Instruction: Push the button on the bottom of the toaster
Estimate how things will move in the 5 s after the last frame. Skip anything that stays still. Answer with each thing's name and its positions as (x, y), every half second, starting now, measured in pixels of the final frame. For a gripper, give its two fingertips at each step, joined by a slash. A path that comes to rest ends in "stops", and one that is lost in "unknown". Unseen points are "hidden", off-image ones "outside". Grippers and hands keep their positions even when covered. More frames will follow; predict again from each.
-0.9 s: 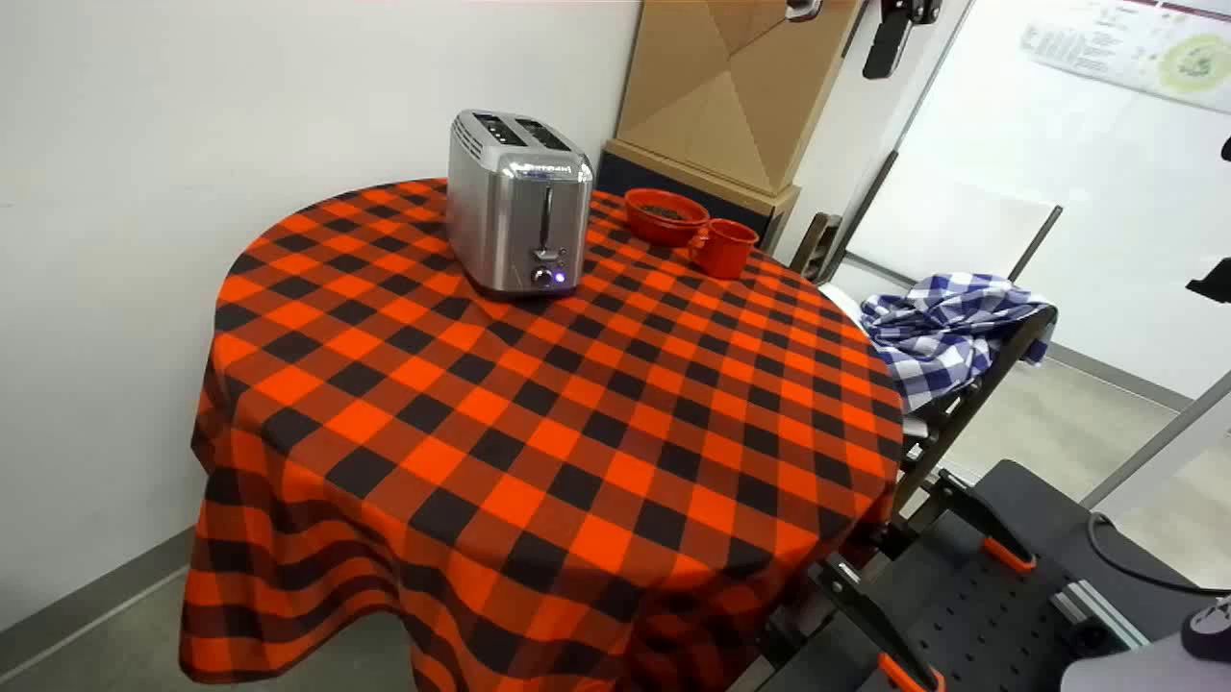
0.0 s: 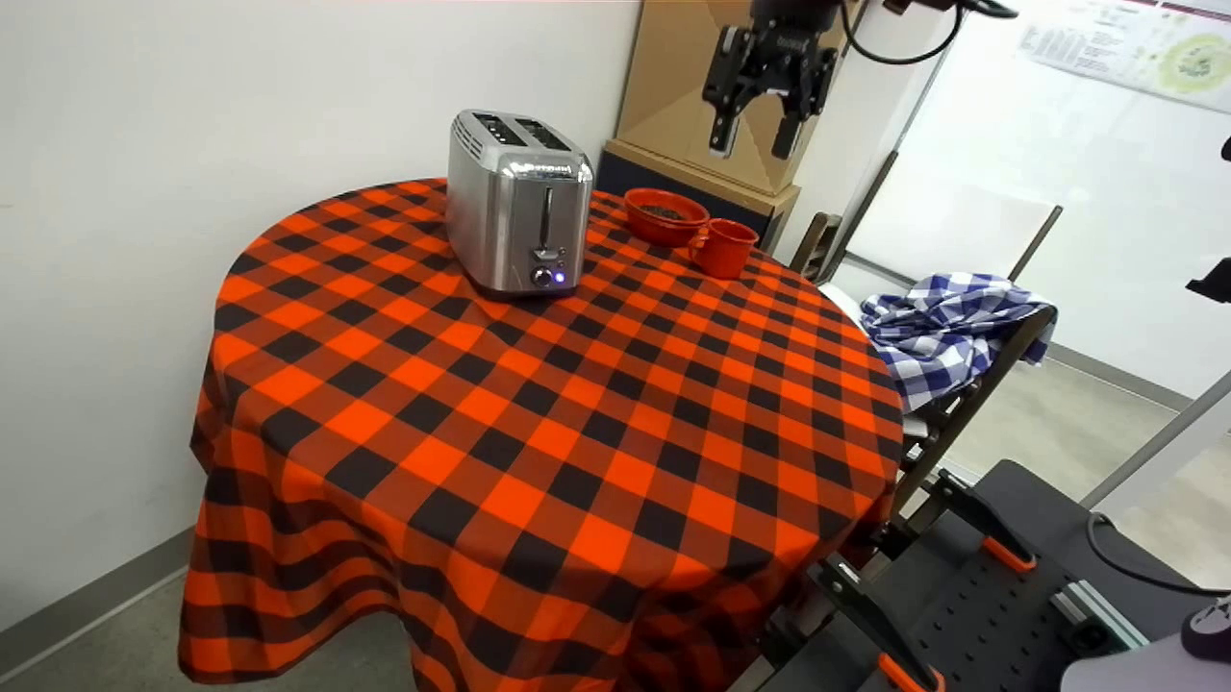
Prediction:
gripper: (778, 156)/(722, 157) (695, 232)/(652, 248) (646, 269)/(608, 287) (624, 277)/(588, 293) (601, 278)/(564, 295) (592, 277)/(556, 296) (593, 270)/(558, 291) (594, 262)/(559, 283) (602, 255)/(566, 275) (613, 261)/(578, 282) (613, 267)/(578, 288)

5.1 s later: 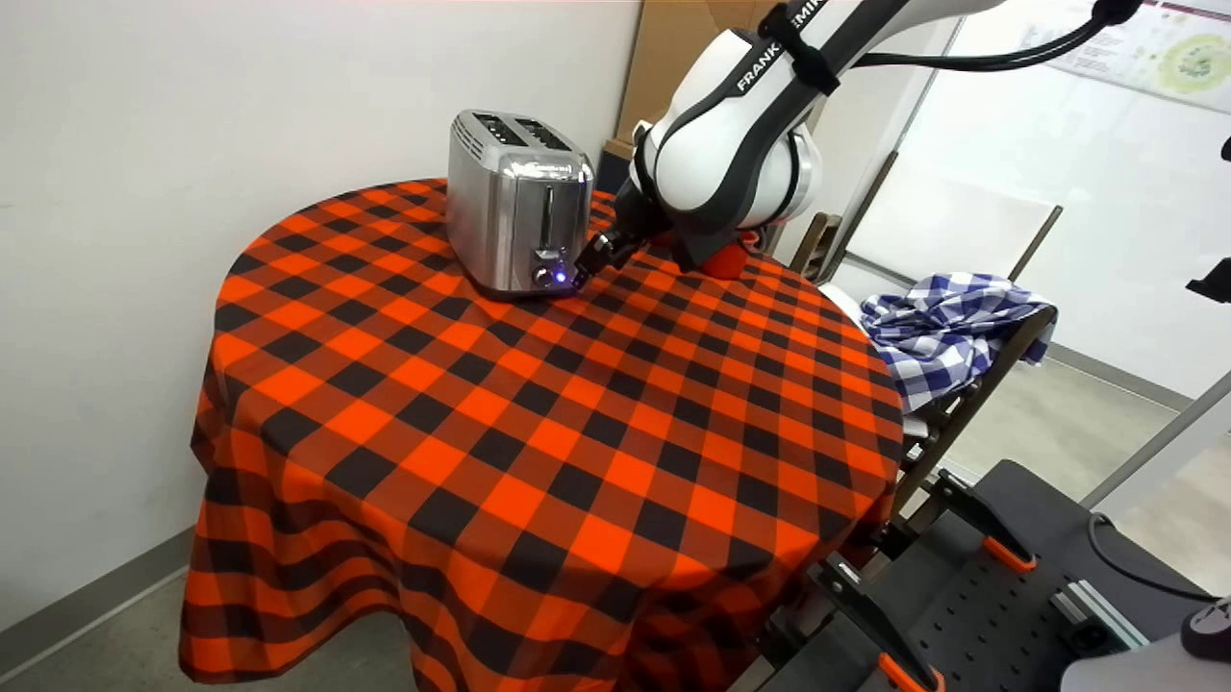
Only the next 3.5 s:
gripper: (612, 266)/(577, 287) (600, 262)/(564, 281) (603, 258)/(567, 277) (601, 266)/(565, 285) (597, 270)/(559, 288) (645, 291)/(604, 307) (703, 276)/(657, 285) (772, 249)/(724, 254)

